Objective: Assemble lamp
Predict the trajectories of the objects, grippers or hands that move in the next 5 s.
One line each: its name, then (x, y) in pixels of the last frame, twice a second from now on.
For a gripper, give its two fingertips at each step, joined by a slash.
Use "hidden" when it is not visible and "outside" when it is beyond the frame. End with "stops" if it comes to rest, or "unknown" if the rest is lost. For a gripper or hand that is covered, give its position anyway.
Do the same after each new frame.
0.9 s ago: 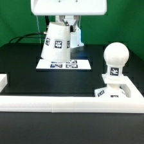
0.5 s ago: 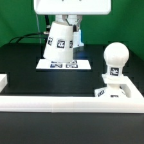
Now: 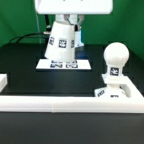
white lamp shade: (61, 42) (79, 32) (86, 26) (93, 22) (107, 17) (117, 25) (120, 30) (119, 36) (118, 47) (117, 54) (116, 64)
gripper: (73, 31)/(75, 31) (92, 19)/(93, 19) (101, 12)/(103, 12) (109, 7)/(111, 7) (123, 2)/(125, 1) (134, 8)/(136, 8) (135, 15)/(137, 15) (133, 23)/(135, 23) (133, 34)/(135, 34) (131, 42)/(133, 42) (126, 42)/(140, 42)

